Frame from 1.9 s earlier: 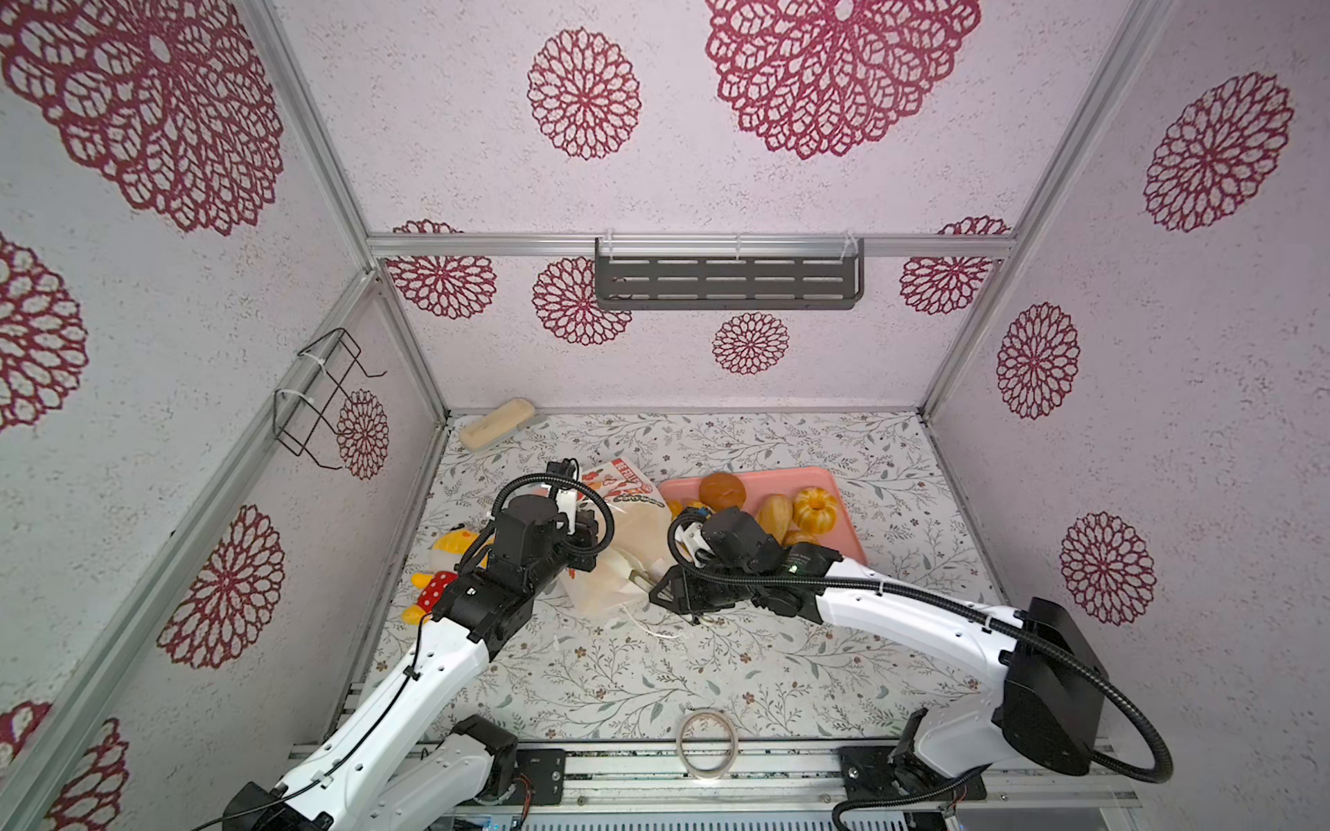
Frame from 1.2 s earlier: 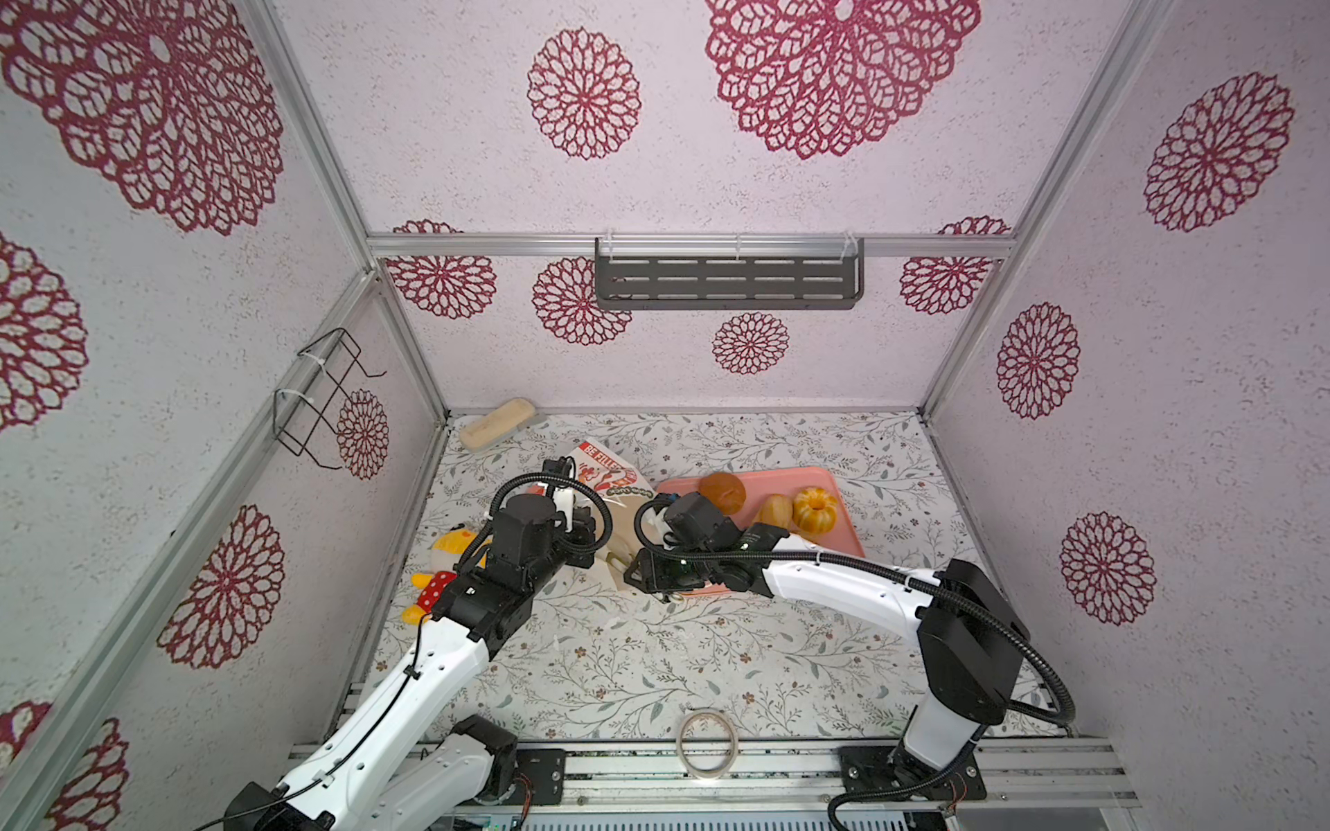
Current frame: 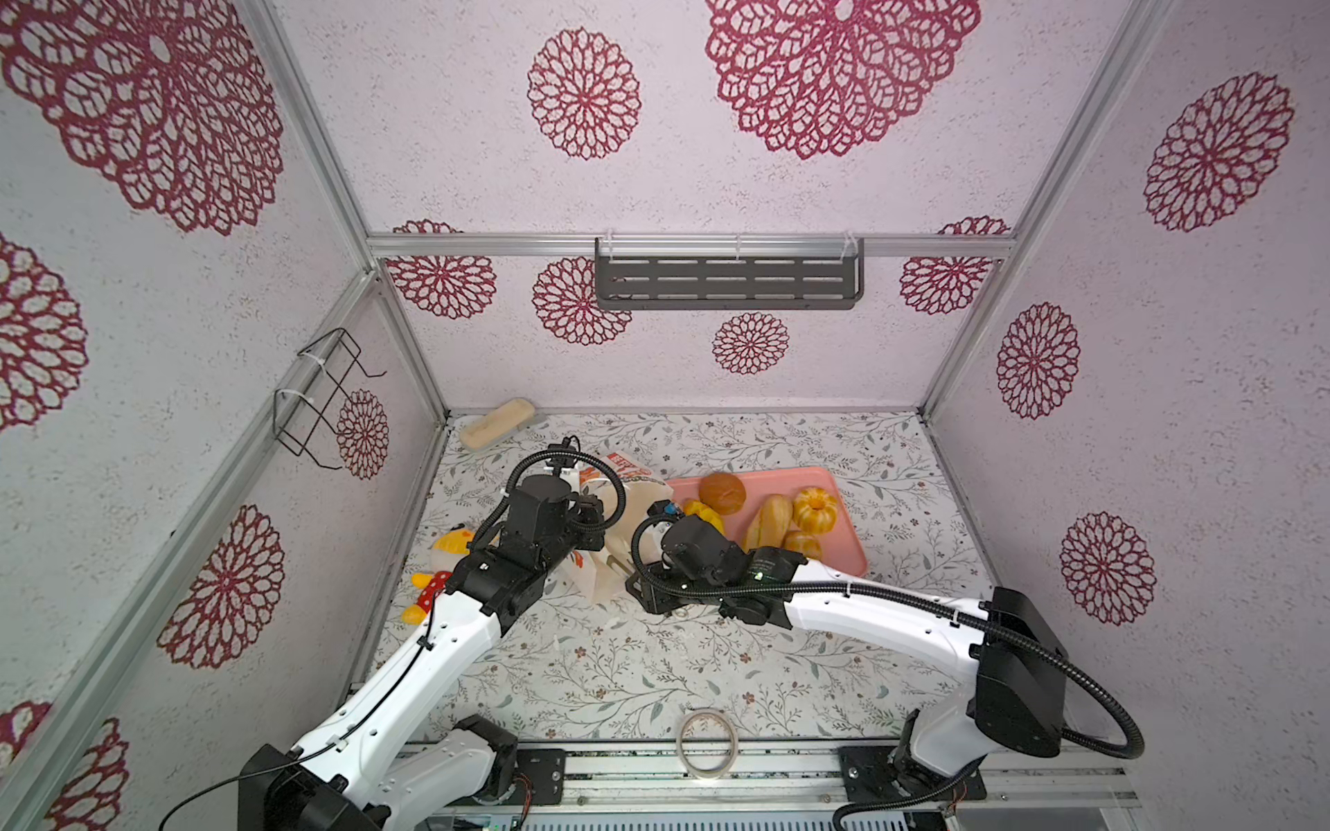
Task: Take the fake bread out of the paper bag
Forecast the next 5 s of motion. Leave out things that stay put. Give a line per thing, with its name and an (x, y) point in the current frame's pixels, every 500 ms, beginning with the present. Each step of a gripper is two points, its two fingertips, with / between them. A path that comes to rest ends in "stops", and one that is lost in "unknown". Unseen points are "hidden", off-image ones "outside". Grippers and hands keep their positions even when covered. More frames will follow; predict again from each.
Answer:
white paper bag with flower: (617, 528) (619, 532) (619, 528) (621, 528) (624, 528) (625, 522) (626, 517) (626, 514) (620, 519) (610, 509) (600, 497)
ring-shaped fake bread: hidden hidden hidden hidden hidden hidden hidden (662, 548) (729, 538) (740, 556) (723, 566)
white-tipped metal tongs: (624, 569) (628, 573) (619, 561) hidden hidden hidden hidden (703, 568) (769, 565) (772, 578) (748, 580)
robot's left gripper: (594, 500)/(596, 501) (598, 504)/(600, 504) (603, 505)/(605, 505) (605, 505)/(607, 505) (607, 504)/(609, 504) (605, 504)/(607, 504) (601, 505)/(603, 505) (599, 496)/(601, 496) (583, 493)/(585, 493) (562, 494)/(564, 493) (546, 491)/(548, 490)
robot's right gripper: (629, 584)/(649, 578) (628, 590)/(650, 585) (618, 576)/(644, 572) (616, 574)/(631, 572) (627, 574)/(639, 572) (640, 576)/(652, 575) (672, 589)/(684, 587) (723, 609)/(735, 608) (796, 596)/(809, 597) (778, 628)/(792, 627) (753, 611)/(766, 612)

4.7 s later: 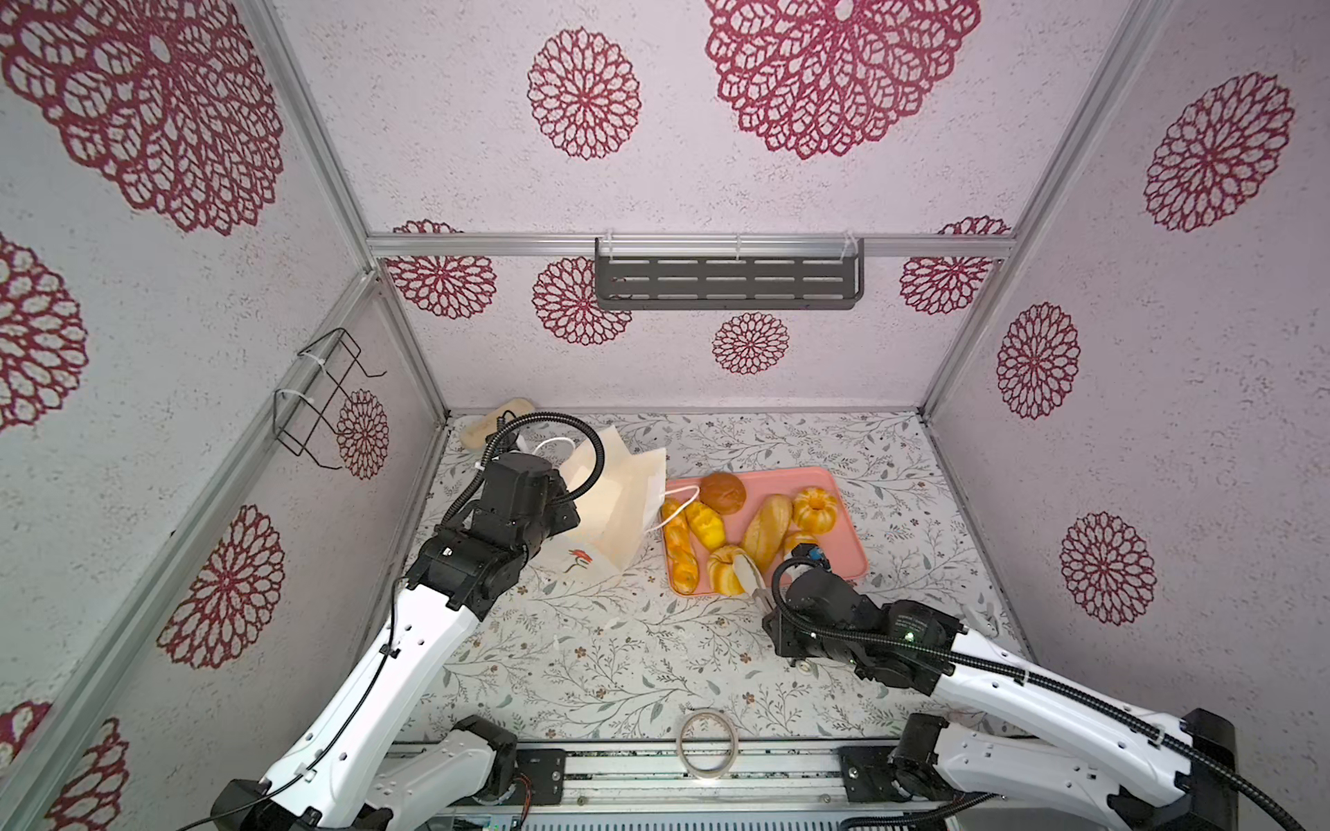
white paper bag with flower: (605, 501) (596, 494) (592, 496) (588, 502) (590, 511) (590, 511) (590, 512) (588, 517) (586, 517) (578, 513) (563, 528)
white-tipped metal tongs: (756, 588) (742, 575) (736, 571) (741, 573) (748, 575) (739, 574) (736, 574) (738, 580) (744, 586) (763, 569) (838, 511)
robot's left gripper: (554, 493)/(556, 492) (544, 490)/(546, 489) (537, 495)/(538, 494) (535, 499)/(537, 497) (517, 517)/(545, 485) (504, 529)/(544, 487) (495, 543)/(536, 501) (492, 555)/(533, 511) (491, 556)/(532, 513) (479, 560)/(522, 517) (456, 561)/(503, 522)
robot's right gripper: (765, 624)/(779, 624) (749, 610)/(762, 611) (737, 606)/(750, 606) (747, 610)/(760, 610) (758, 612)/(771, 612) (745, 609)/(758, 609) (748, 615)/(764, 615) (748, 619)/(770, 620) (754, 621)/(778, 622) (766, 601)/(789, 603) (834, 533)/(853, 537)

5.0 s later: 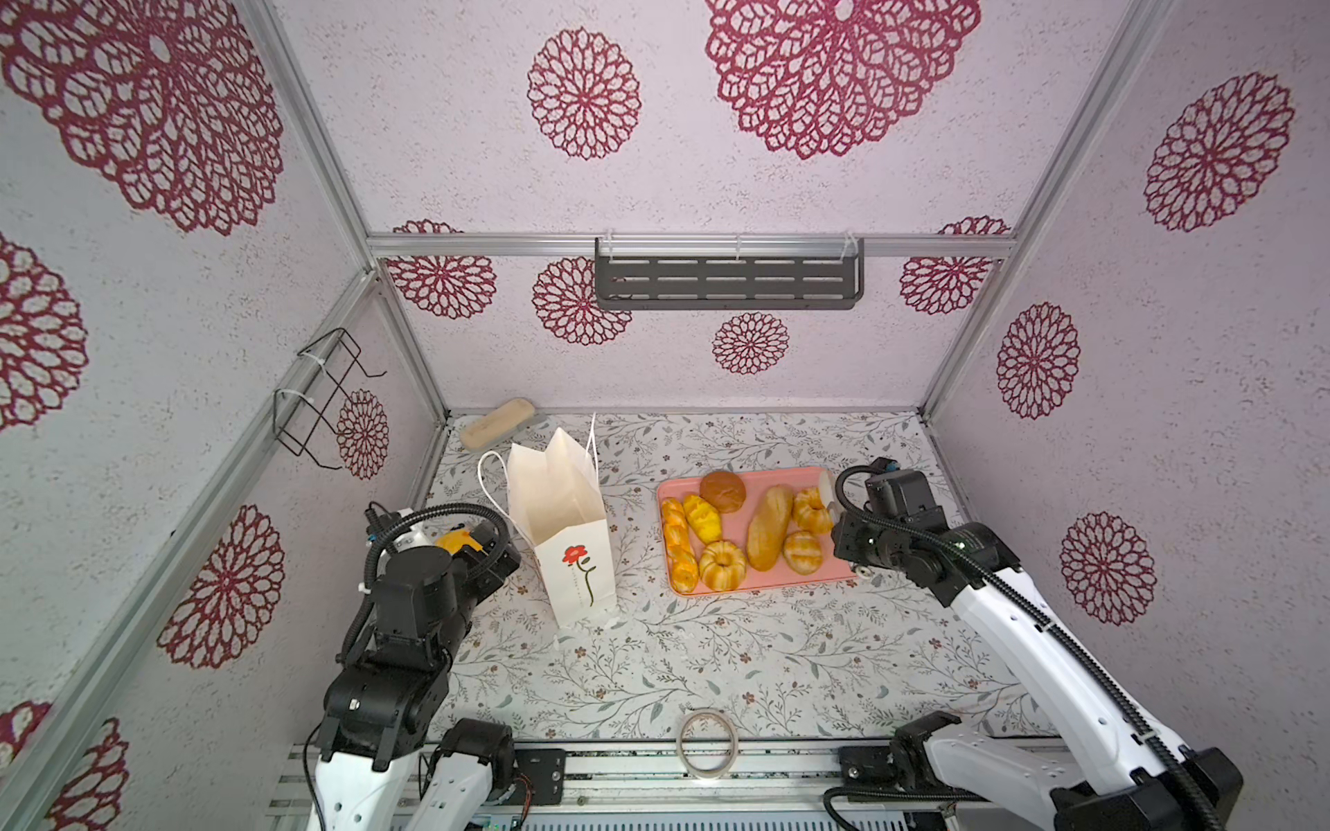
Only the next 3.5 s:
white-tipped metal tongs: (838, 511) (876, 498) stops
robot's left gripper: (456, 561)/(503, 522) (488, 531)/(540, 512) (343, 566)/(409, 521) (326, 602)/(383, 541) (411, 596)/(456, 557) (437, 554)/(484, 529) (460, 529)/(510, 516) (459, 512)/(509, 500)
robot's right gripper: (834, 533)/(853, 537) (893, 499)/(911, 502) (862, 511)/(899, 510) (888, 466)/(941, 475) (890, 510)/(944, 525) (867, 529)/(919, 539) stops

